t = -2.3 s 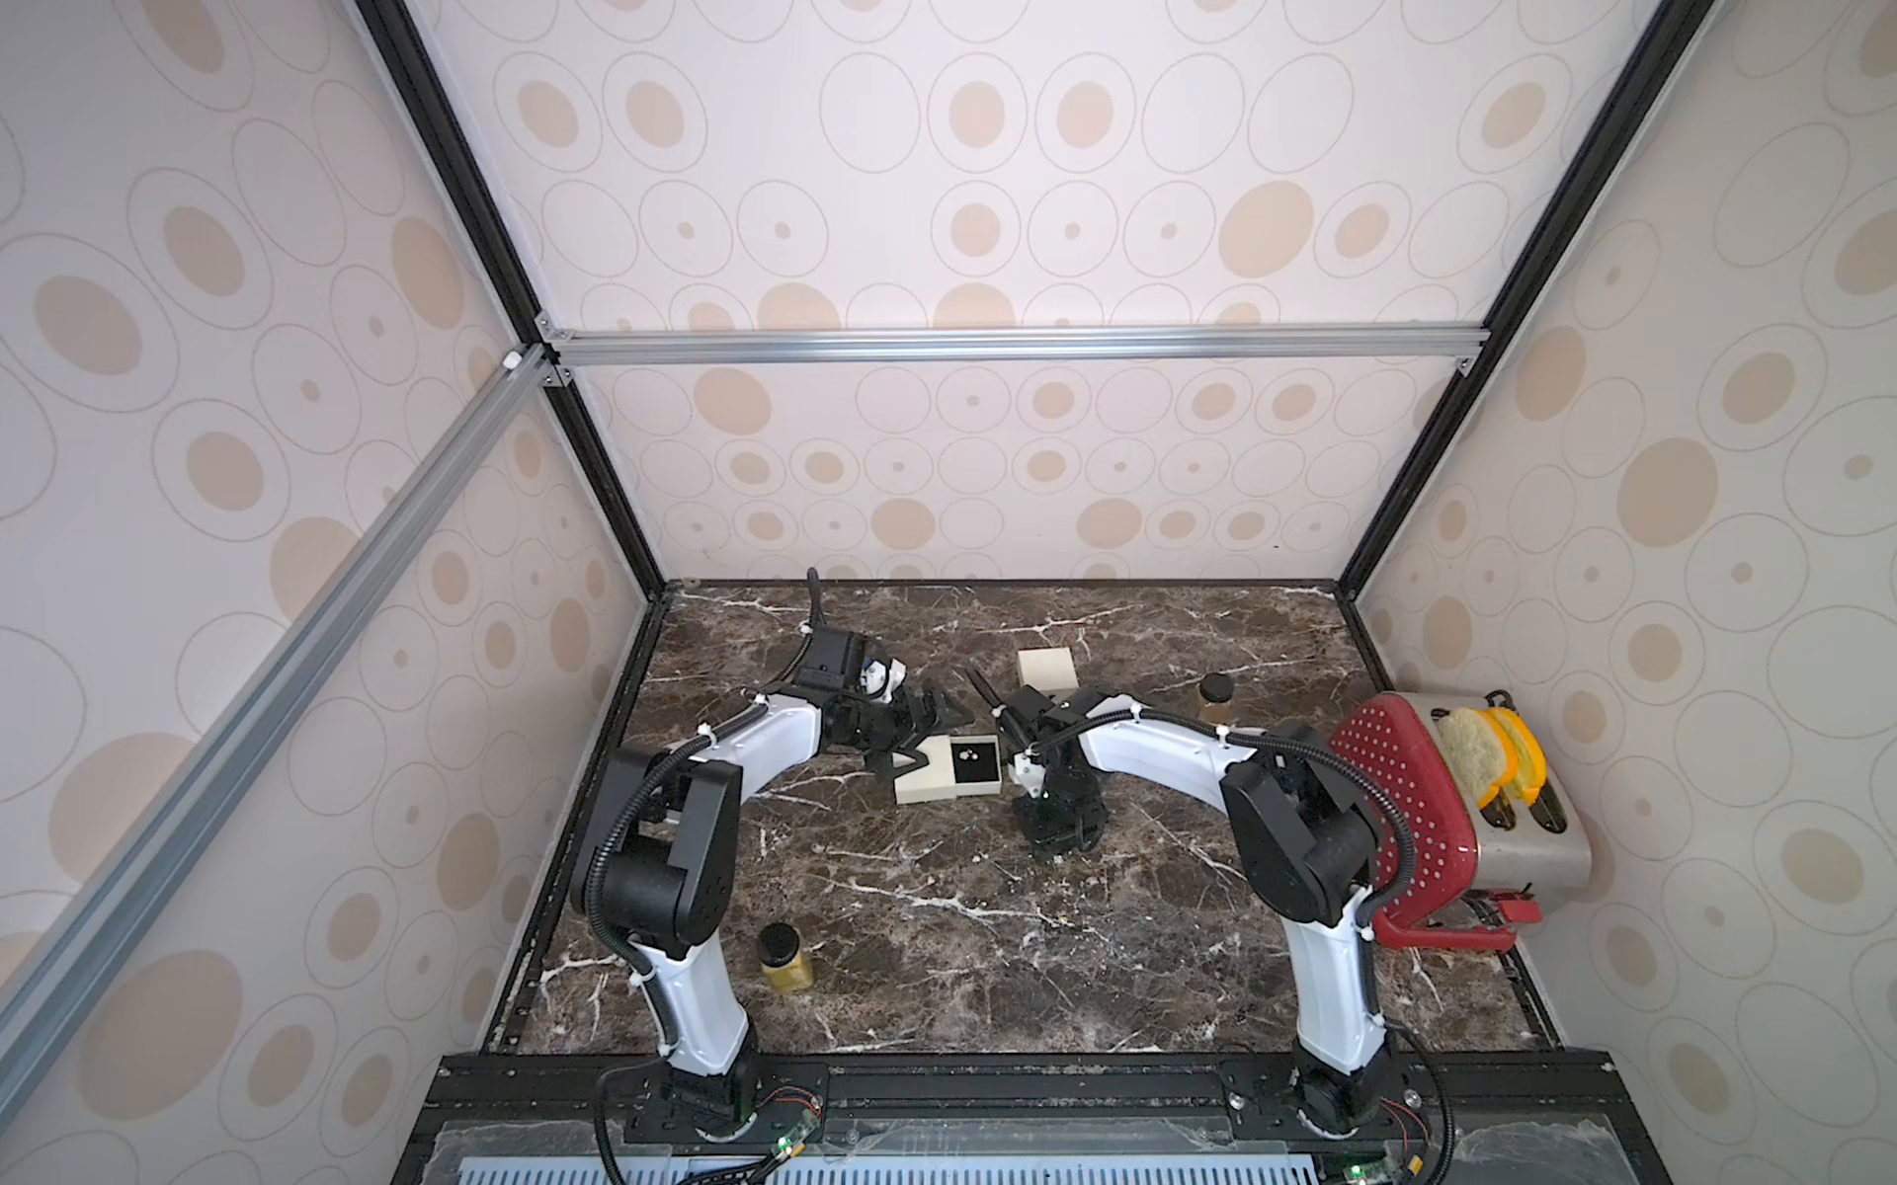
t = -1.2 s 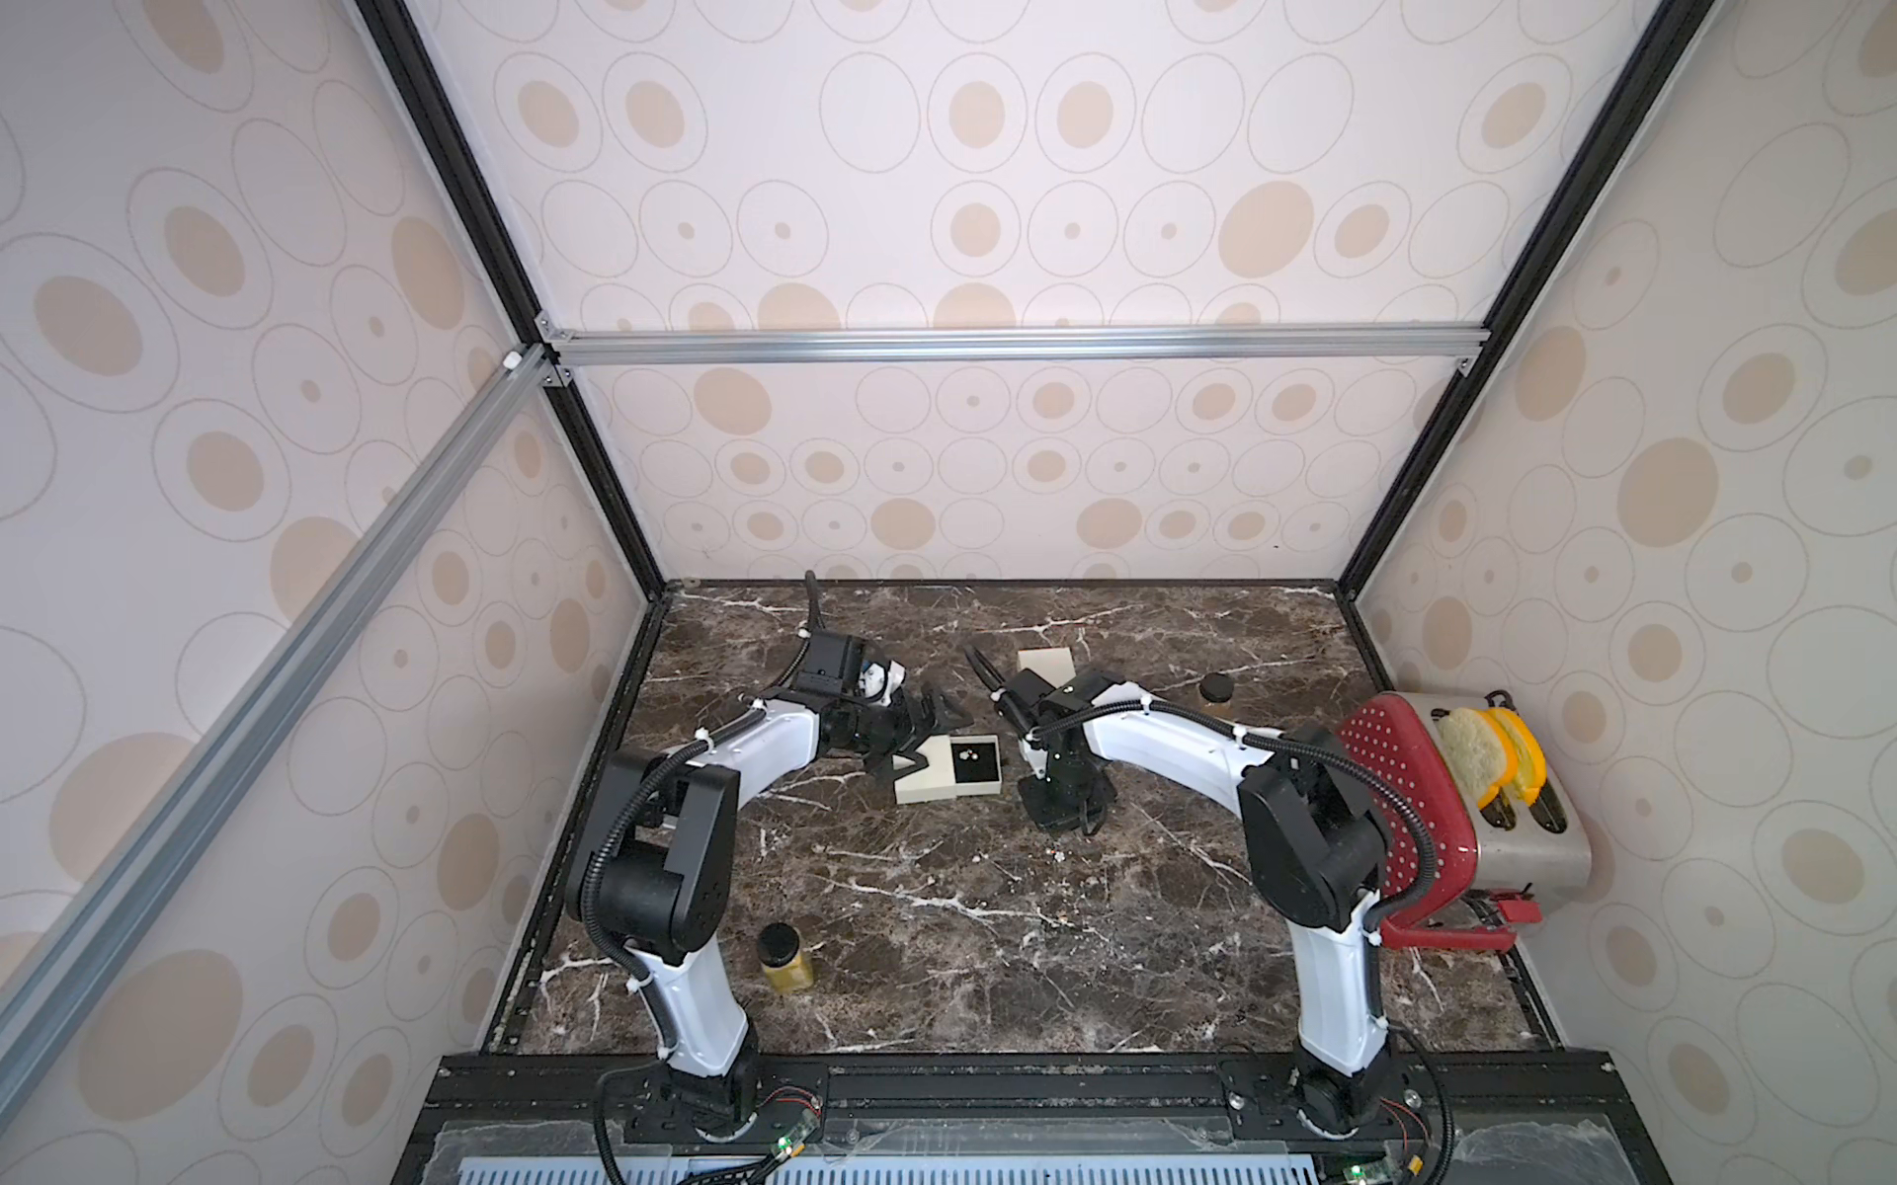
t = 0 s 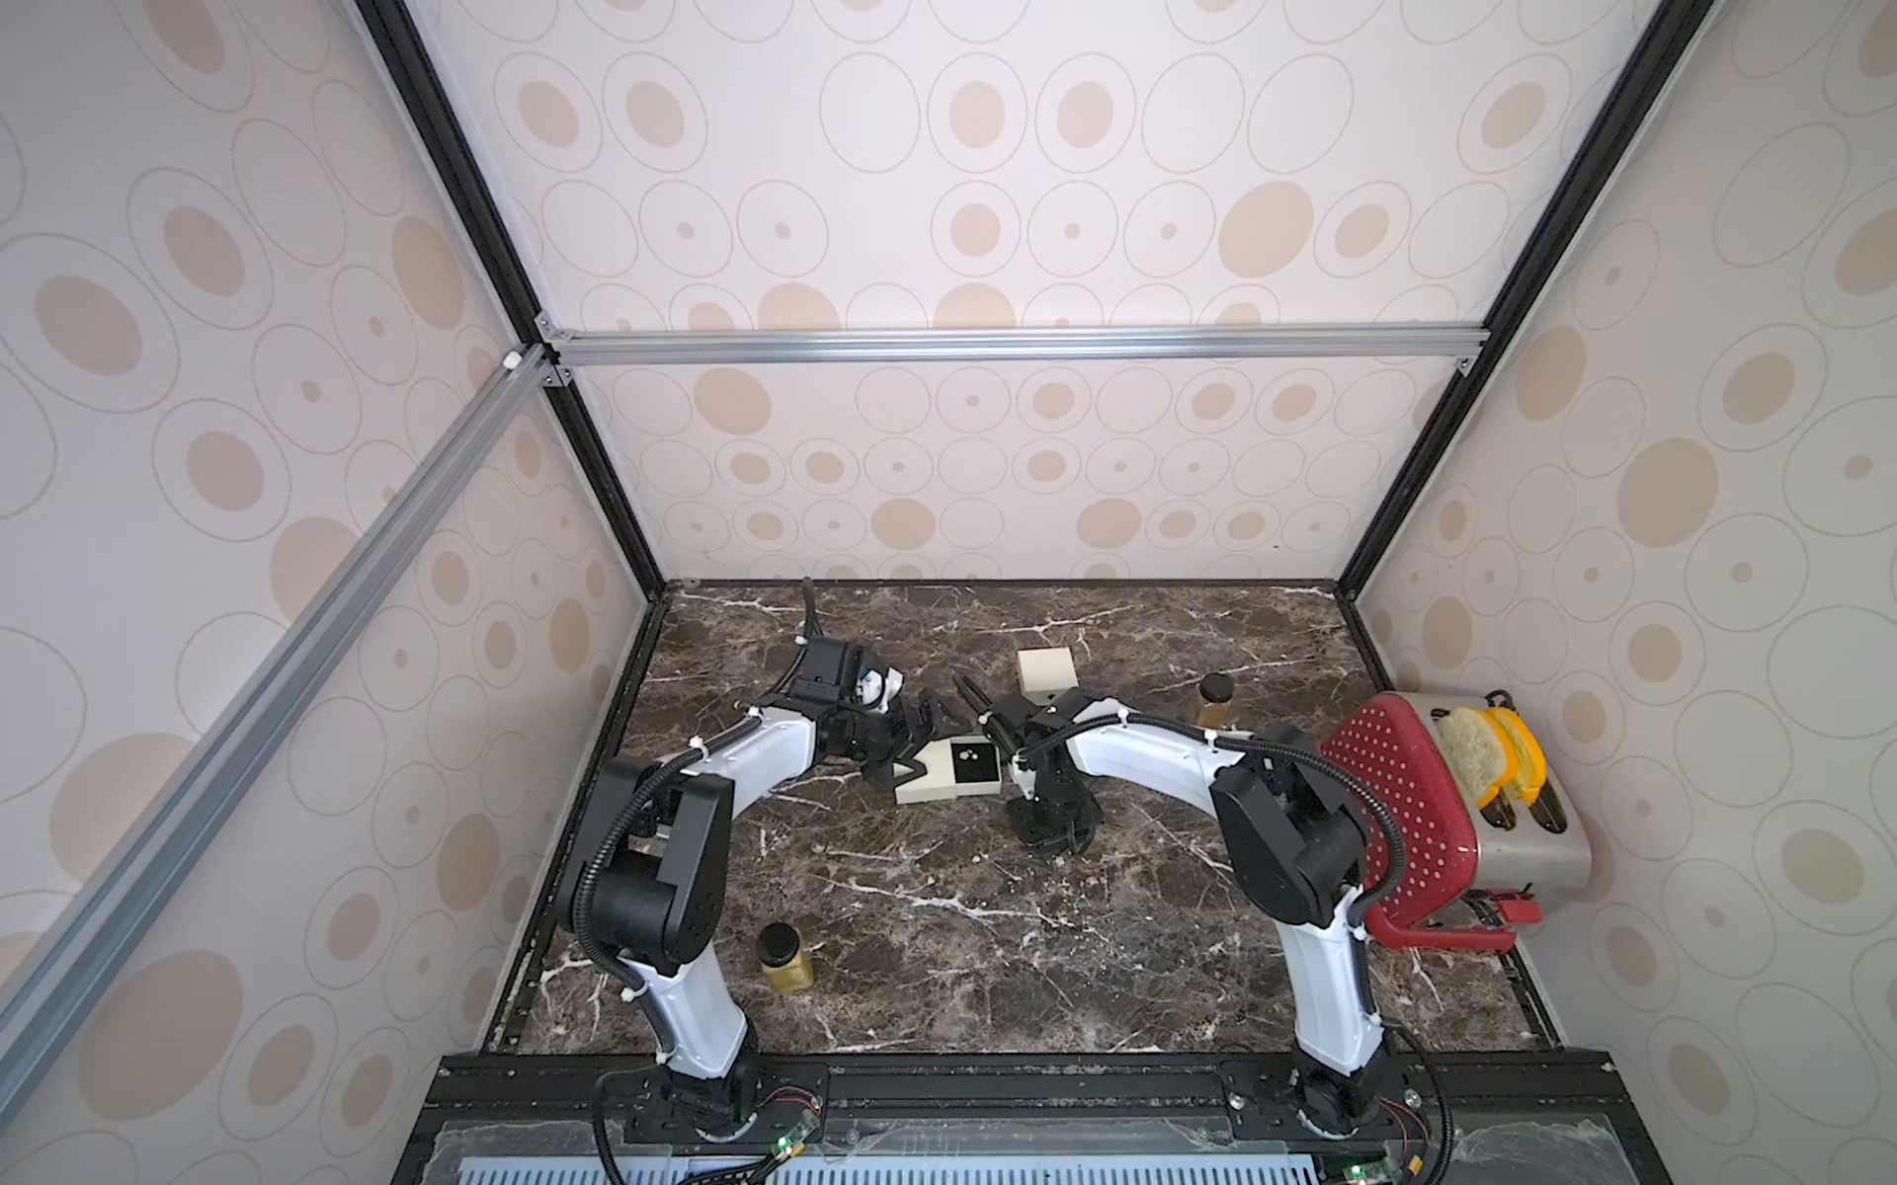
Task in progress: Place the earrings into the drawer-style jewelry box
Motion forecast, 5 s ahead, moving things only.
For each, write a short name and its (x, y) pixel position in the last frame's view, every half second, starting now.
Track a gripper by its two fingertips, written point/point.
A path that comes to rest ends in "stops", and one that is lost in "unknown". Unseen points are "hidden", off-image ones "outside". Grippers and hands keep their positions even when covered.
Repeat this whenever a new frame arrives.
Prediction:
small silver earring: (1058, 856) (1058, 856) hidden hidden hidden hidden hidden hidden (1014, 752) (1012, 740) (1008, 729)
left gripper: (928, 767)/(945, 732) (928, 767)/(945, 732) (934, 764)/(954, 726) (984, 747)/(993, 717) (996, 755)/(1005, 732) (1005, 761)/(1011, 744) (1005, 761)/(1011, 744) (1005, 761)/(1011, 744) (1003, 749)/(1009, 735) (996, 738)/(1002, 725) (992, 731)/(998, 719)
right gripper: (1049, 853)/(1067, 853) (1052, 856)/(1061, 856) (1058, 862)/(1067, 859) (1064, 868)/(1070, 862) (1023, 776)/(1026, 767) (1008, 767)/(1011, 758) (1002, 767)/(1005, 758) (999, 764)/(1002, 758) (1012, 758)/(1015, 750) (1015, 743)/(1018, 734) (1007, 729)/(1010, 720)

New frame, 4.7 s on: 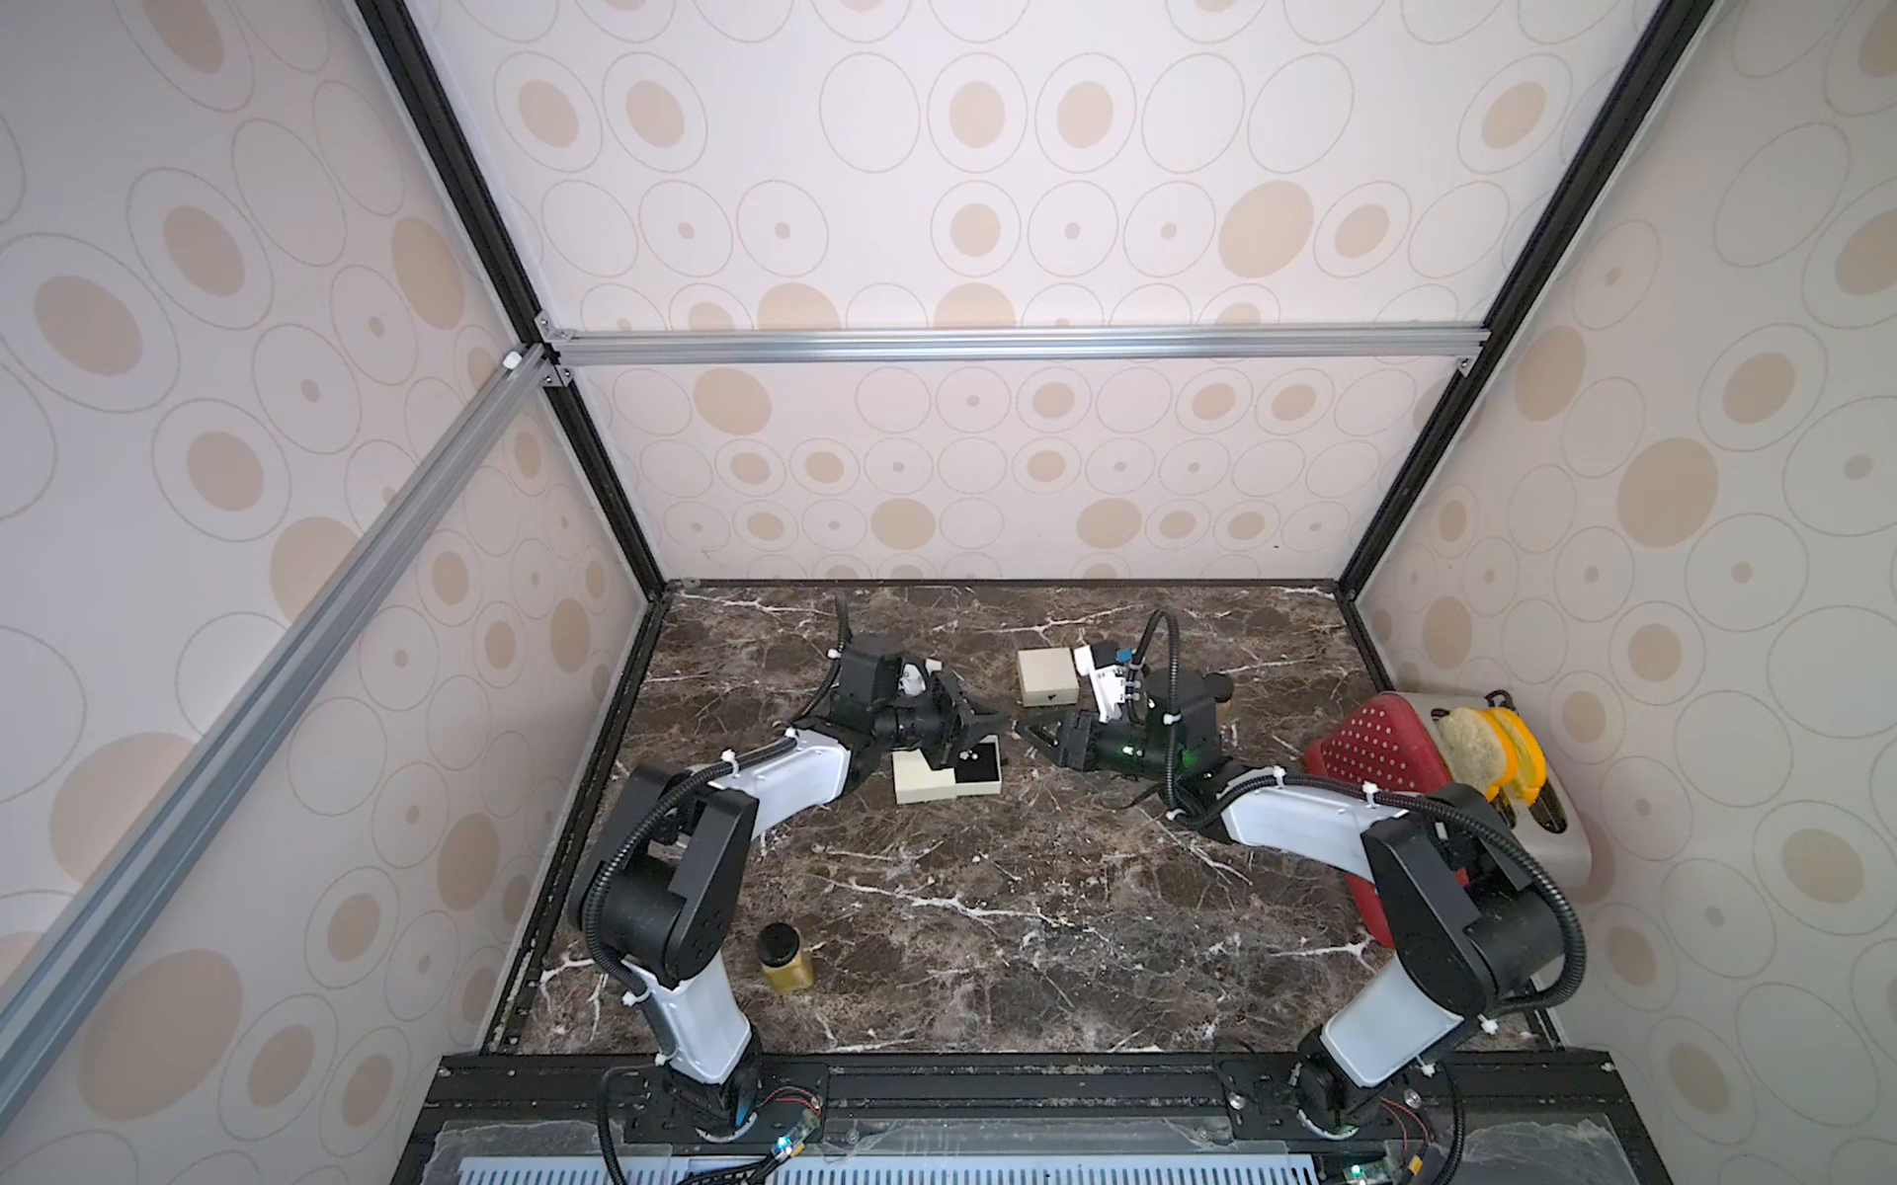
left gripper: (993, 735)/(999, 720) (991, 729)/(997, 718) (990, 729)/(996, 717) (990, 729)/(996, 717) (989, 729)/(995, 717) (953, 720)/(968, 700) (893, 726)/(921, 693) (882, 752)/(908, 720) stops
right gripper: (1014, 735)/(1017, 726) (1004, 727)/(1007, 718) (1000, 726)/(1002, 717) (999, 728)/(1002, 717) (1000, 729)/(1003, 718) (1001, 723)/(1004, 715) (993, 729)/(997, 726) (985, 757)/(991, 757) (982, 764)/(988, 764) stops

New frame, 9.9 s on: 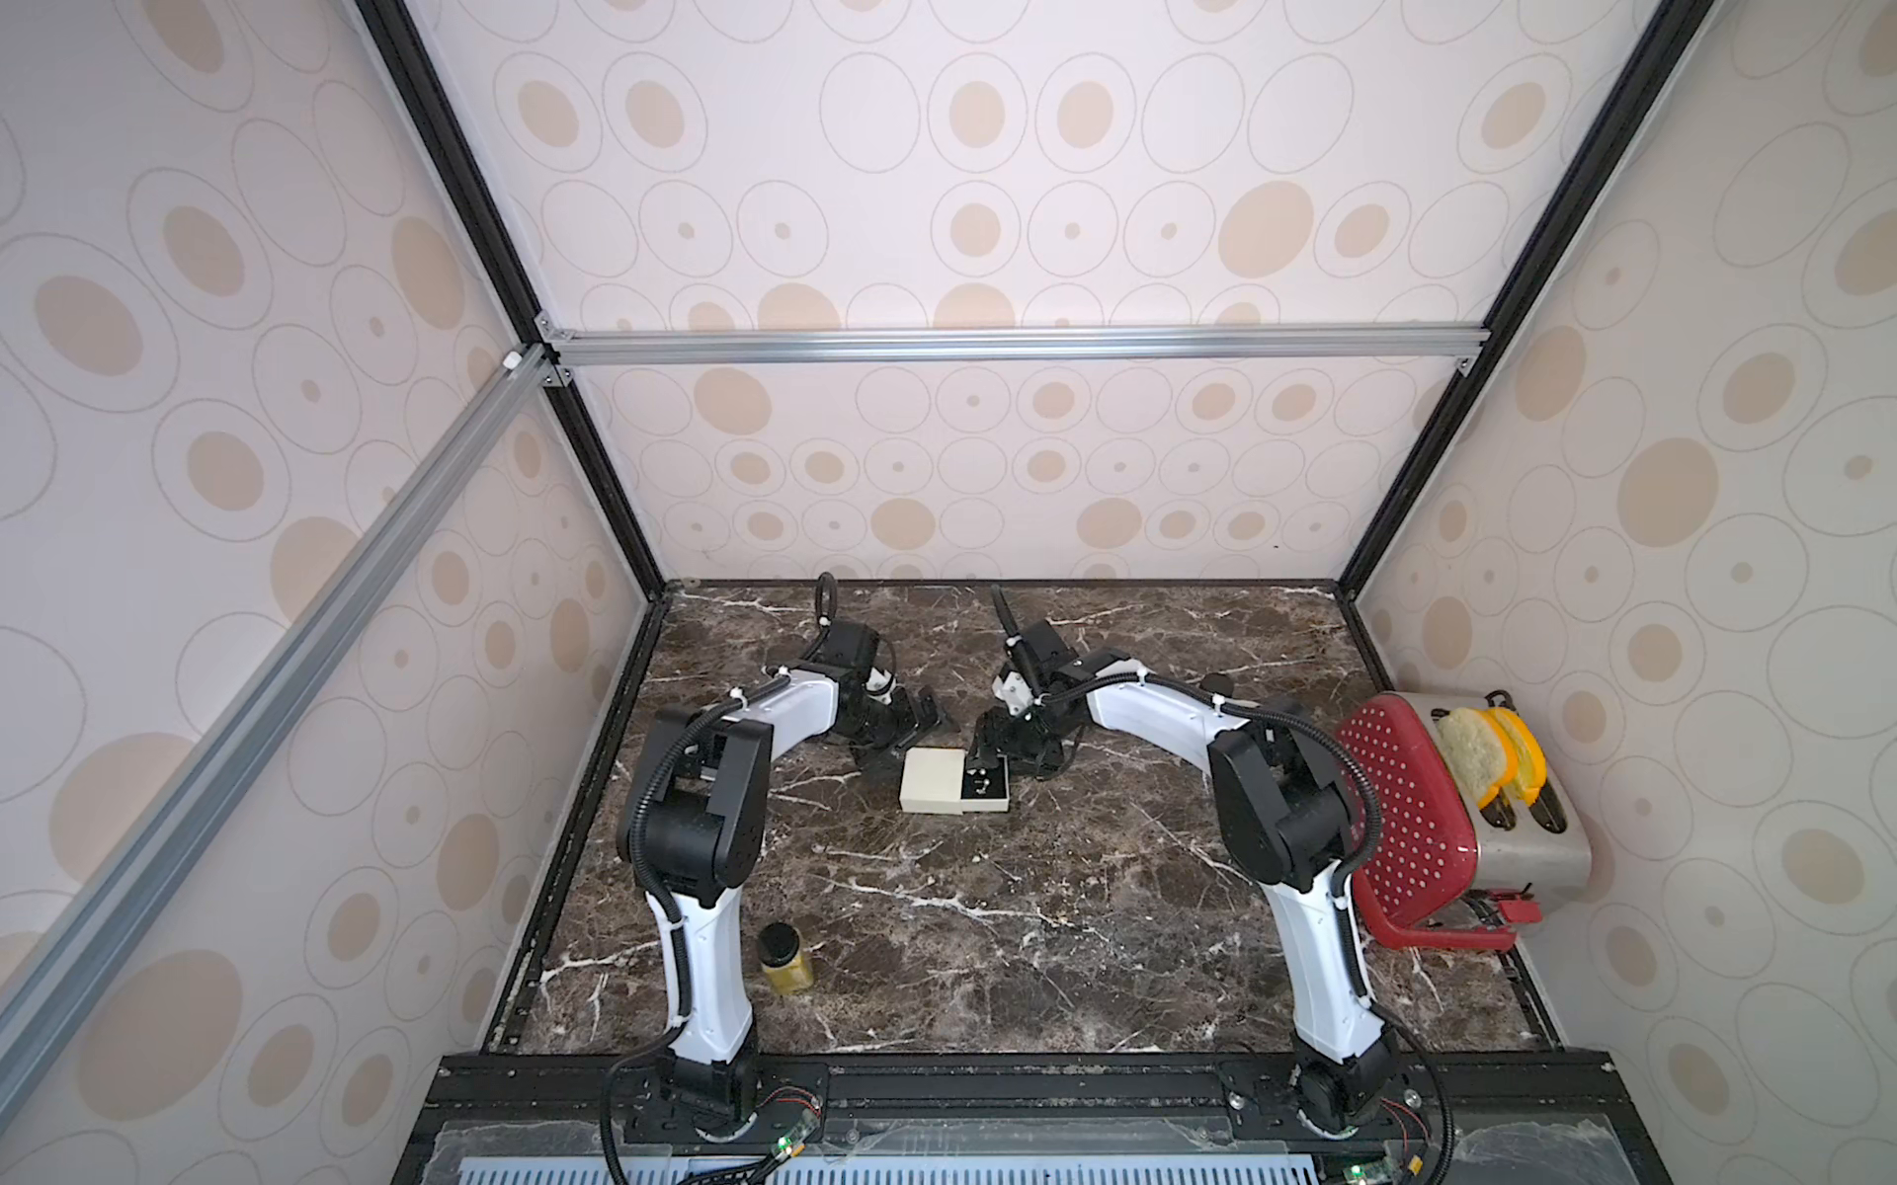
cream drawer-style jewelry box: (954, 782) (957, 782) (957, 785) (950, 785) (944, 776) (949, 743) (954, 708) stops
left gripper: (904, 761)/(945, 729) (904, 764)/(945, 732) (904, 767)/(945, 734) (906, 770)/(945, 737) (911, 761)/(947, 732) (917, 728)/(953, 698) (925, 693)/(960, 661) (919, 696)/(954, 661) (923, 712)/(961, 680) (928, 728)/(968, 699) (931, 738)/(972, 711)
right gripper: (969, 761)/(1002, 773) (969, 764)/(1005, 773) (964, 767)/(1002, 776) (961, 770)/(995, 779) (956, 758)/(982, 770) (961, 722)/(985, 734) (966, 690)/(990, 702) (990, 672)/(1014, 690) (1000, 676)/(1038, 688) (1010, 679)/(1062, 686) (1015, 686)/(1076, 687)

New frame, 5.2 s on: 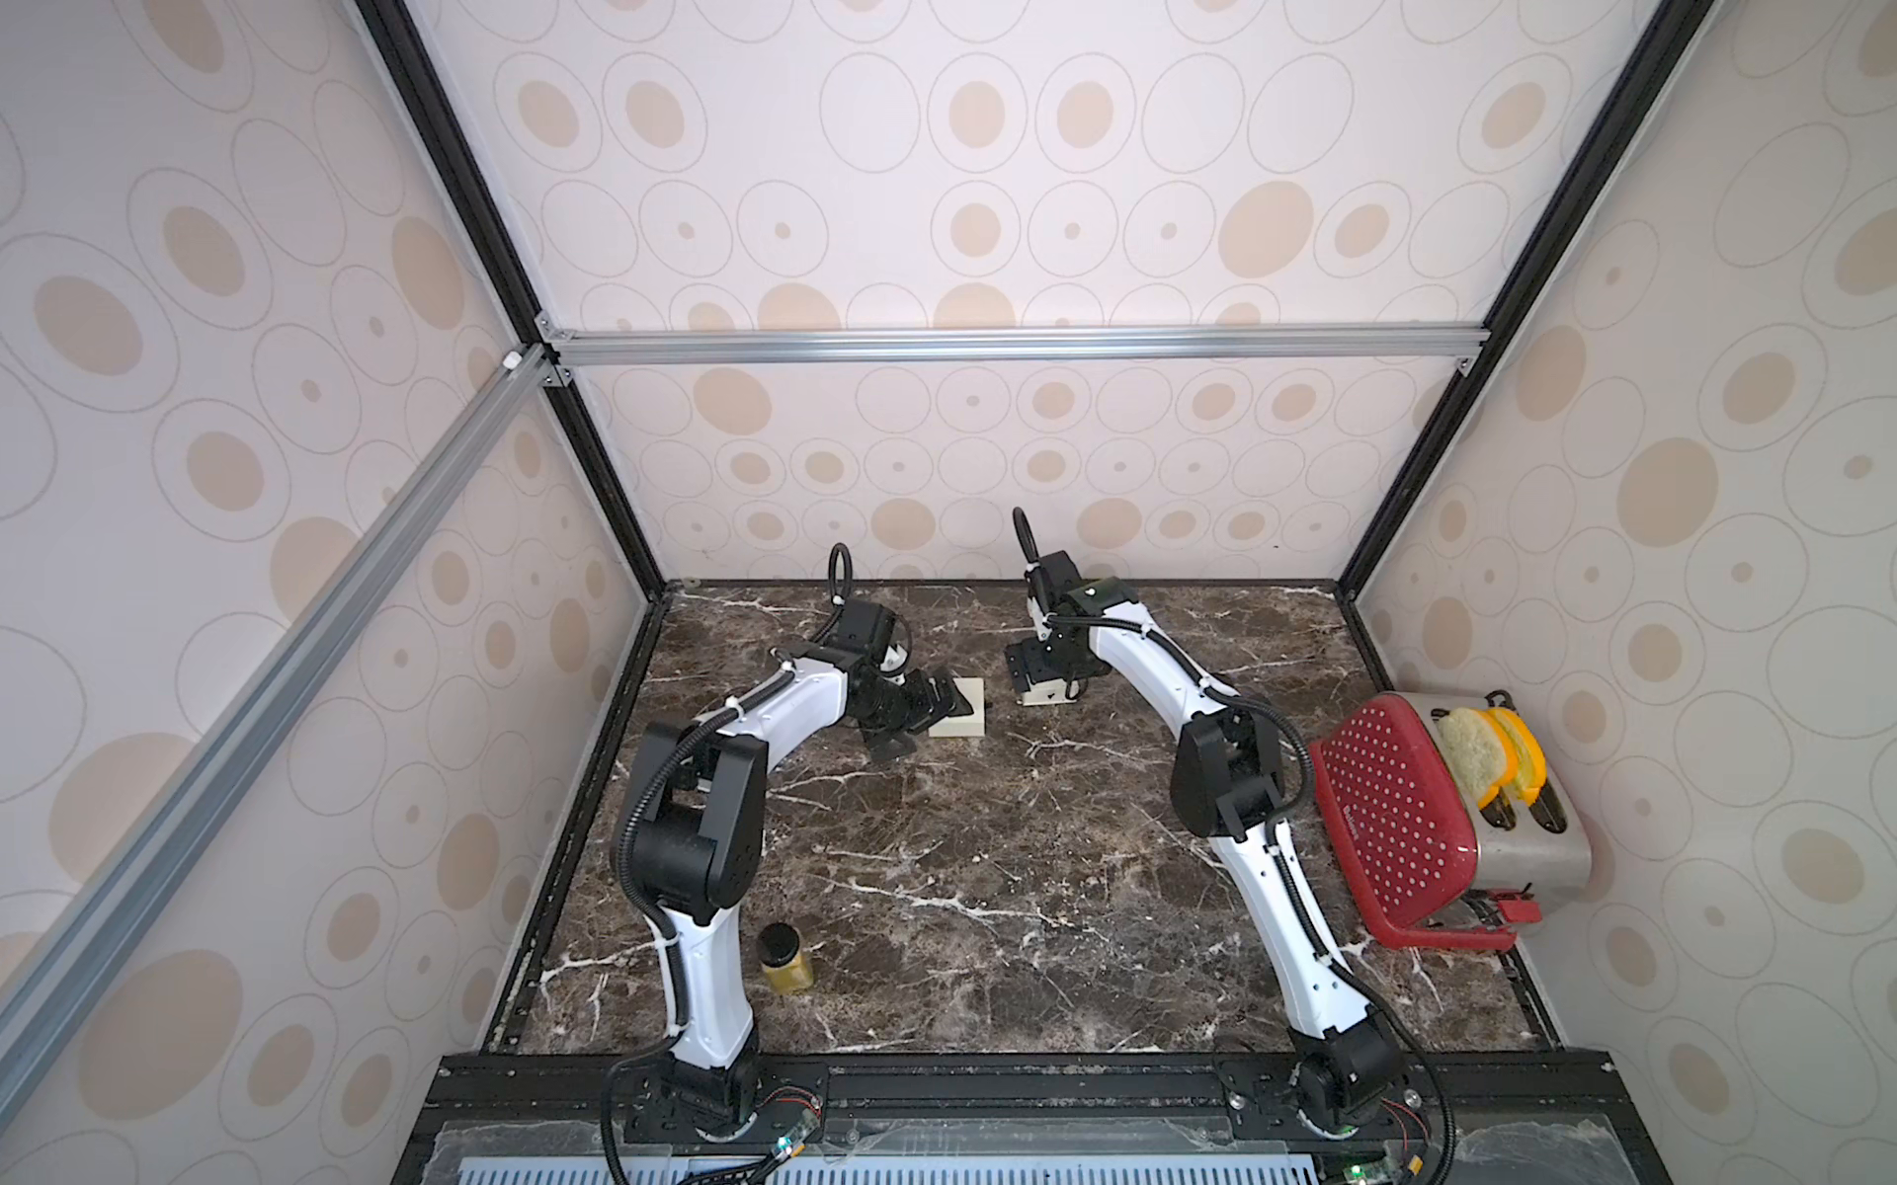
cream drawer-style jewelry box: (1046, 675) (1058, 684) (1008, 776) (1001, 799) (994, 822) stops
left gripper: (931, 738)/(972, 711) (928, 755)/(969, 726) (910, 791)/(952, 758) (932, 797)/(972, 769) (953, 802)/(993, 779) (963, 813)/(1001, 787) (954, 824)/(993, 791) (953, 827)/(988, 802) (954, 831)/(987, 818) stops
right gripper: (1014, 690)/(1076, 690) (1029, 705)/(1088, 699) (993, 788)/(1029, 818) (996, 804)/(1027, 829) (1000, 820)/(1026, 840) (1008, 833)/(1030, 848) (1008, 840)/(1030, 852) (994, 825)/(1014, 837) (1011, 809)/(1024, 819) stops

